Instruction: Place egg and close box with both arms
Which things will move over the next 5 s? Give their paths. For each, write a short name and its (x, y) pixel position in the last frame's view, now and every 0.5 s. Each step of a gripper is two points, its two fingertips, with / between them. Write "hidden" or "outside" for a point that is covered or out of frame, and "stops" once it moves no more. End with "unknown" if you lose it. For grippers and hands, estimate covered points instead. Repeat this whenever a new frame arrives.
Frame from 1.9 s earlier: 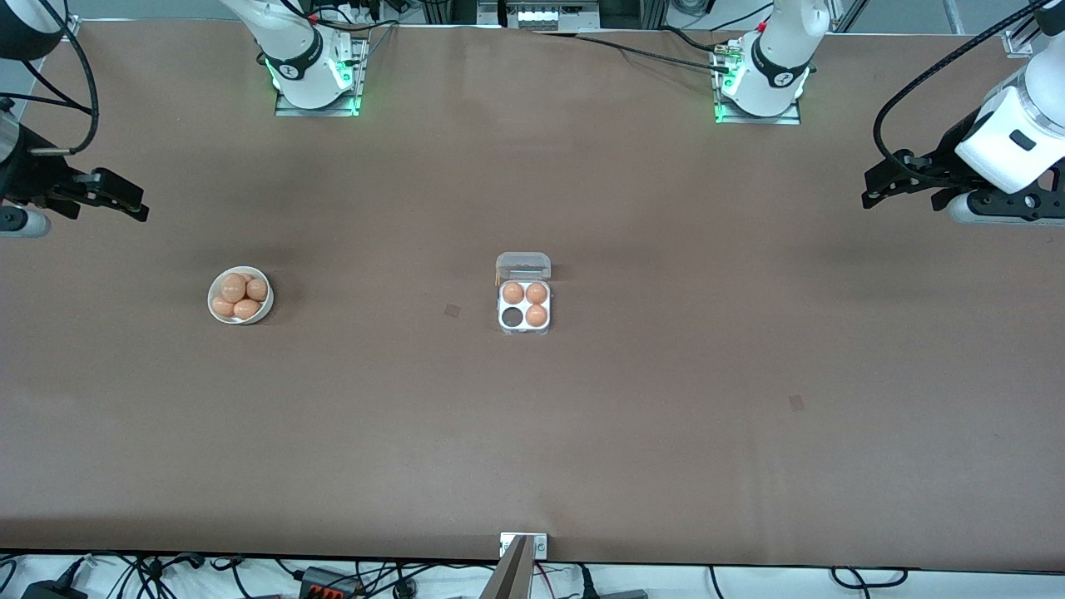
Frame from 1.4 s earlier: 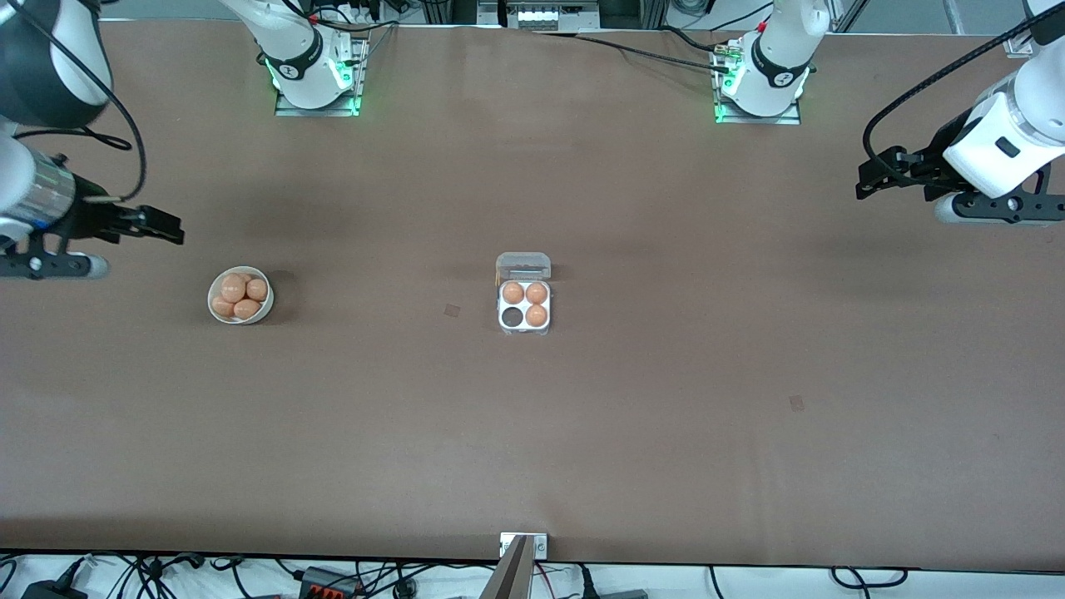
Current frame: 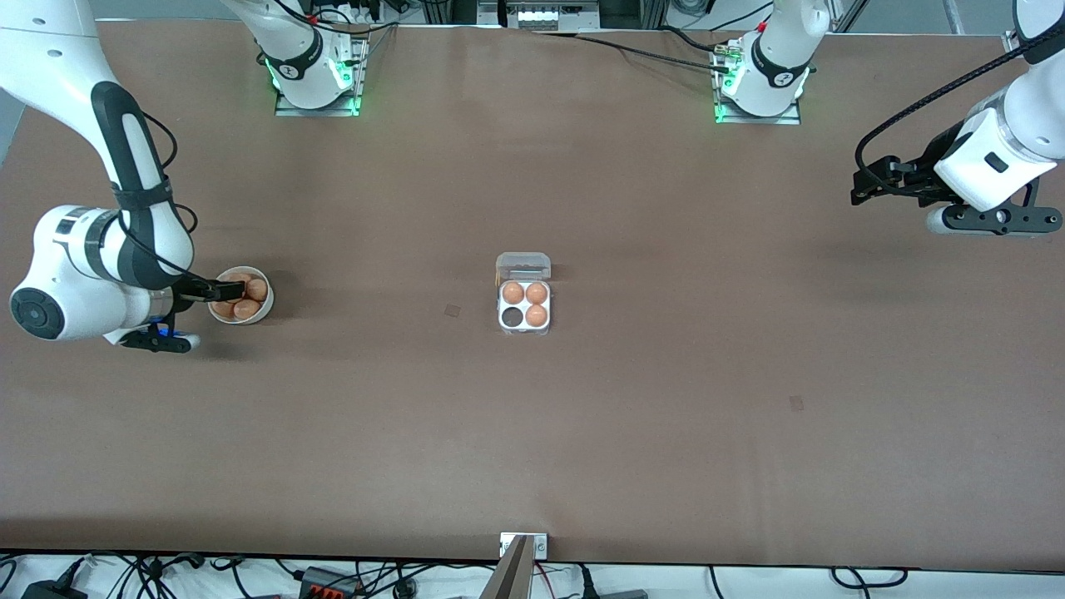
brown egg: (233, 289) (233, 289) (233, 289) (233, 289) (230, 294) (259, 305) (350, 320) (429, 333) (483, 327) (514, 318) (513, 317)
robot's right gripper: (197, 281)/(239, 285) (206, 281)/(244, 286) (217, 281)/(245, 285) (225, 283)/(245, 285) (221, 288)/(241, 290) (233, 303)/(256, 300) (342, 317)/(365, 311) (411, 339)/(435, 335) (479, 323)/(502, 322) (503, 316)/(525, 316) (504, 314)/(525, 313)

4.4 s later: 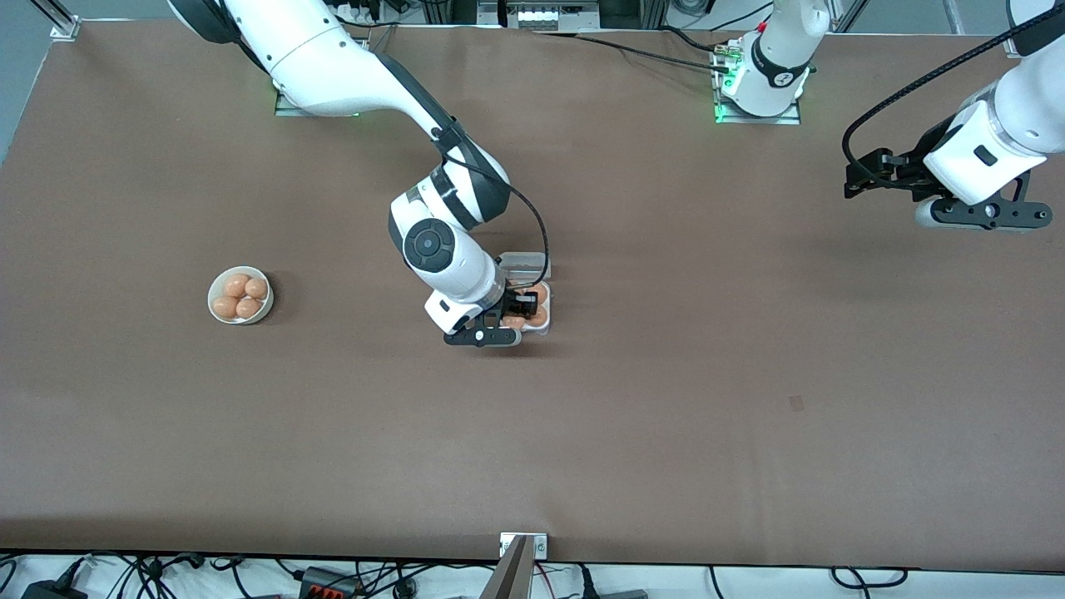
robot's left gripper: (848, 192)/(911, 195) (848, 192)/(911, 195) (848, 192)/(911, 195) (848, 191)/(911, 195) (835, 179)/(897, 184) (780, 166)/(825, 176) (788, 189)/(789, 189) (697, 222)/(697, 222) (574, 226)/(574, 226) (543, 239)/(543, 239) (530, 252)/(531, 252)
robot's right gripper: (504, 316)/(525, 315) (504, 314)/(525, 313) (501, 312)/(522, 312) (491, 310)/(534, 312) (430, 308)/(479, 314) (301, 307)/(358, 314) (169, 308)/(229, 317) (67, 276)/(126, 287) (43, 252)/(108, 258) (72, 228)/(135, 233) (67, 217)/(131, 222)

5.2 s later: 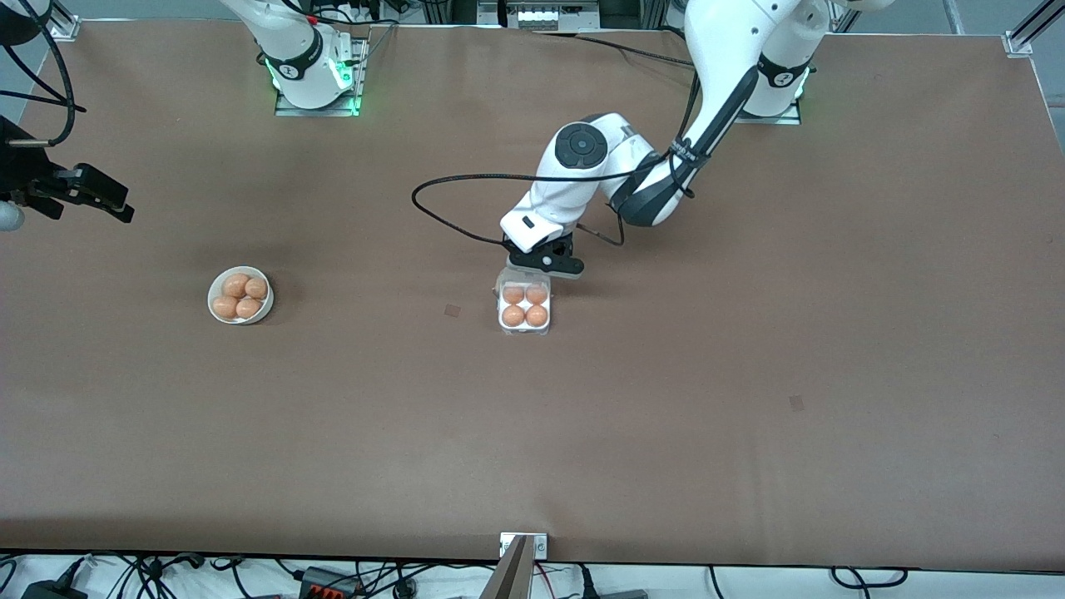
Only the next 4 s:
robot's left gripper: (528, 264)/(529, 264) (532, 282)/(533, 282) (575, 267)/(576, 267) (670, 228)/(693, 229) (774, 211)/(835, 217) (874, 207)/(943, 208) (871, 216)/(936, 215) (853, 203)/(917, 205) (854, 200)/(918, 201)

